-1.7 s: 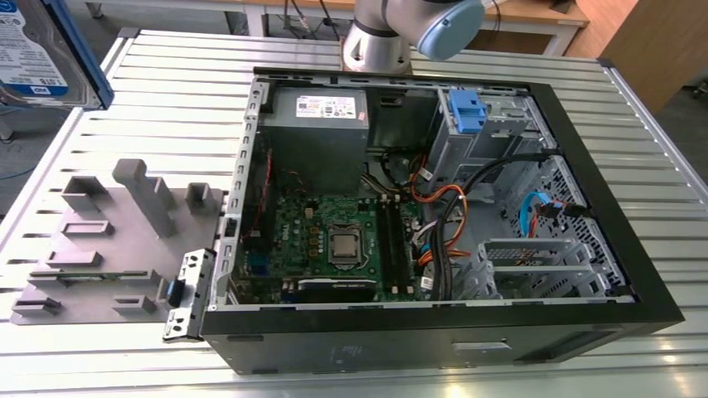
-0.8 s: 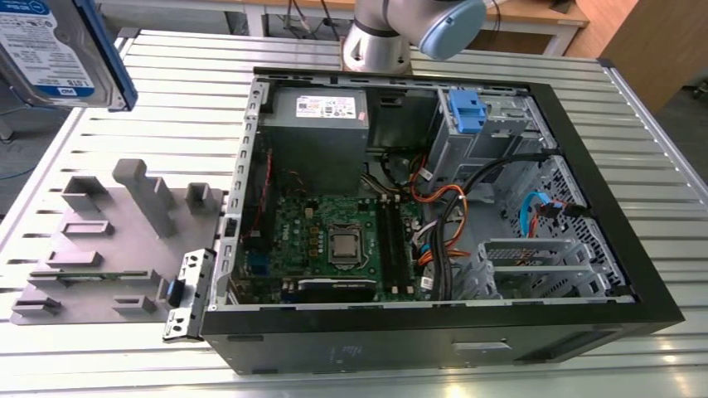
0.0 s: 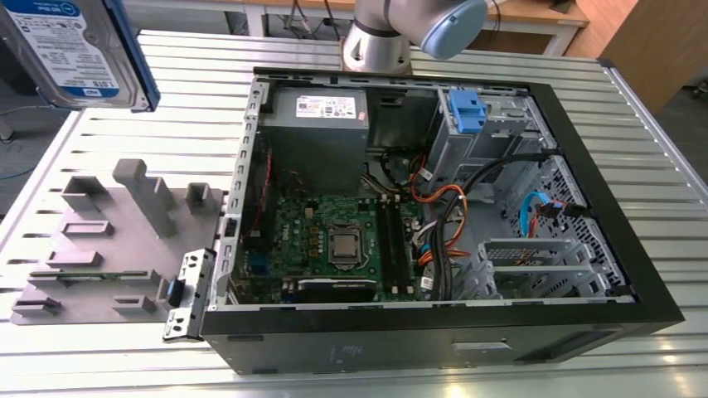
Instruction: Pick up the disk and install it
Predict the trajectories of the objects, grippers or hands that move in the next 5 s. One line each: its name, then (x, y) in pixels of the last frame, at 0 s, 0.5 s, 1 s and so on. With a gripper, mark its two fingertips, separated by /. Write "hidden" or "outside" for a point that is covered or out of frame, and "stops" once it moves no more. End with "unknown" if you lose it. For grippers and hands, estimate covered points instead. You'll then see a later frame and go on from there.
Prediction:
hard disk in blue caddy: (66, 41) (81, 42) (96, 43) (111, 44) (125, 45) (139, 46) (152, 46) (166, 47) (181, 47) (195, 48) (209, 49)
gripper: outside outside outside outside outside outside outside outside outside/(165, 0) outside/(180, 1) outside/(196, 2)

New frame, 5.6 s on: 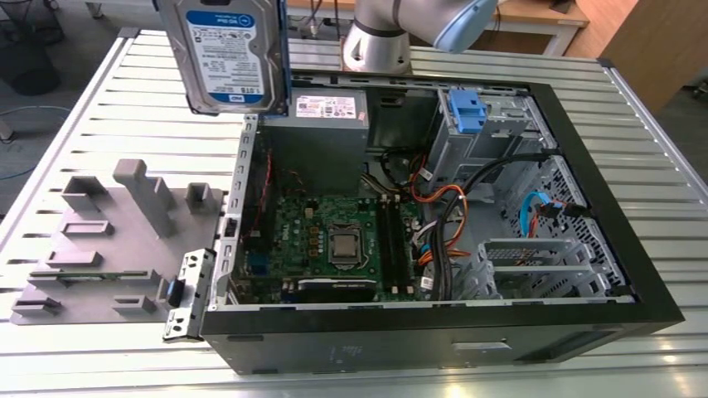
hard disk in blue caddy: (226, 50) (239, 50) (253, 51) (266, 52) (279, 52) (292, 53) (304, 54) (318, 54) (332, 55) (347, 56) (361, 56)
gripper: outside/(214, 3) outside/(228, 4) outside/(243, 5) outside/(257, 6) outside/(271, 7) outside/(286, 8) outside/(300, 9) outside/(314, 10) outside/(331, 11) outside/(347, 12) outside/(363, 13)

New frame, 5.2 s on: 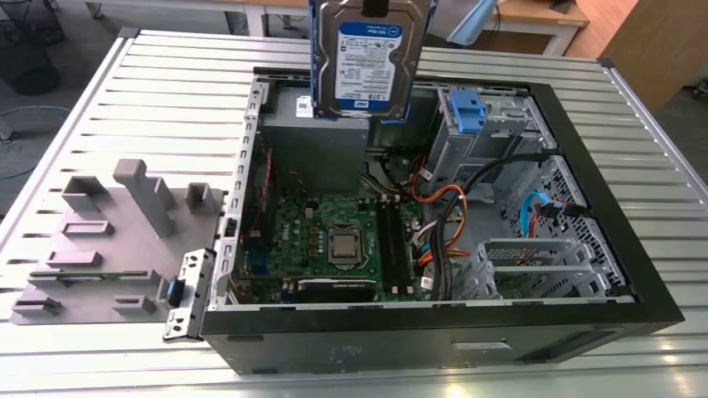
hard disk in blue caddy: (367, 56) (381, 57) (394, 58) (407, 60) (409, 60) (410, 61) (412, 62) (413, 63) (414, 66) (415, 69) (417, 73)
gripper: (368, 0)/(370, 14) (383, 1)/(385, 15) (398, 3)/(400, 16) (411, 4)/(414, 17) (418, 4)/(421, 17) (418, 4)/(421, 17) (418, 5)/(422, 18) (419, 6)/(422, 20) (420, 9)/(423, 23) (421, 13)/(424, 27) (422, 17)/(426, 31)

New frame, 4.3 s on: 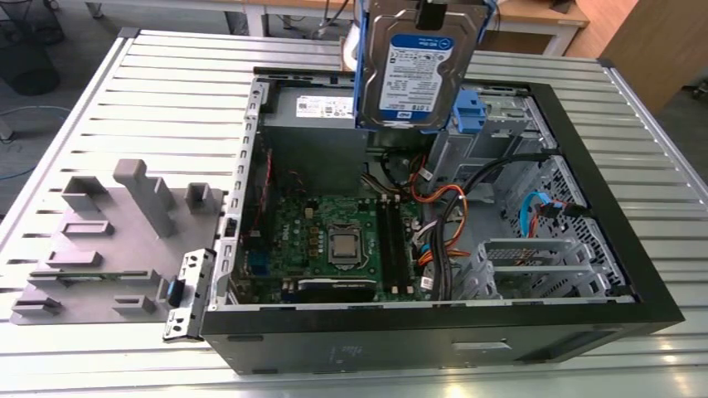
hard disk in blue caddy: (415, 67) (416, 72) (418, 76) (419, 83) (421, 91) (423, 99) (425, 109) (428, 119) (431, 131) (434, 143) (438, 157)
gripper: (420, 11)/(424, 25) (422, 15)/(425, 30) (423, 20)/(427, 35) (425, 26)/(429, 41) (427, 33)/(431, 49) (430, 41)/(434, 58) (432, 50)/(437, 68) (435, 60)/(441, 79) (438, 70)/(444, 90) (442, 81)/(448, 102) (446, 93)/(452, 117)

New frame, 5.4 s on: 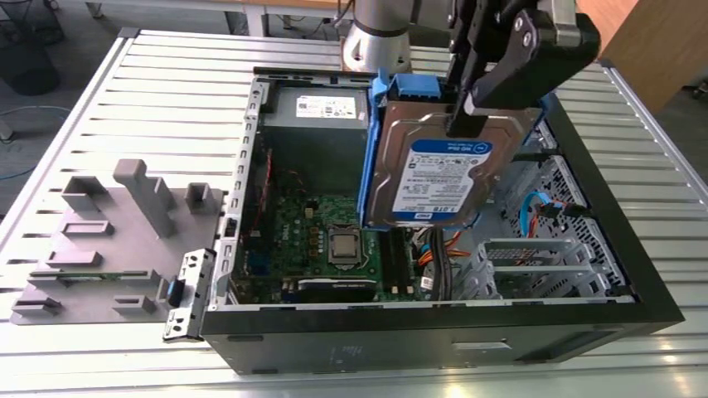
hard disk in blue caddy: (441, 168) (446, 185) (450, 196) (451, 198) (458, 199) (476, 199) (494, 199) (512, 199) (531, 199) (552, 199) (572, 199)
gripper: (450, 105)/(456, 130) (455, 121)/(462, 148) (458, 133)/(466, 162) (458, 133)/(466, 162) (463, 134)/(471, 163) (481, 135)/(491, 163) (503, 136)/(514, 164) (525, 136)/(537, 164) (547, 137)/(560, 165) (570, 138)/(584, 166) (593, 139)/(608, 166)

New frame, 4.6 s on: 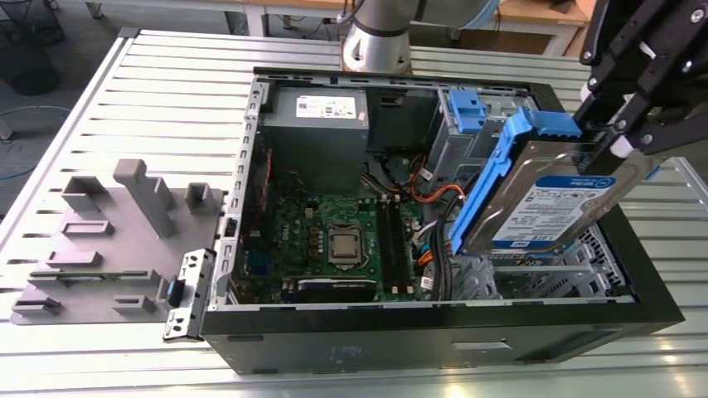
hard disk in blue caddy: (556, 199) (577, 199) (595, 199) (609, 199) (614, 200) (610, 200) (605, 201) (602, 203) (599, 206) (596, 208) (594, 210)
gripper: (574, 138)/(589, 166) (597, 139)/(613, 166) (617, 139)/(634, 166) (636, 140)/(654, 166) (641, 142)/(660, 169) (635, 141)/(651, 168) (628, 146)/(644, 172) (623, 151)/(638, 177) (622, 152)/(637, 178) (620, 155)/(635, 181) (618, 158)/(633, 184)

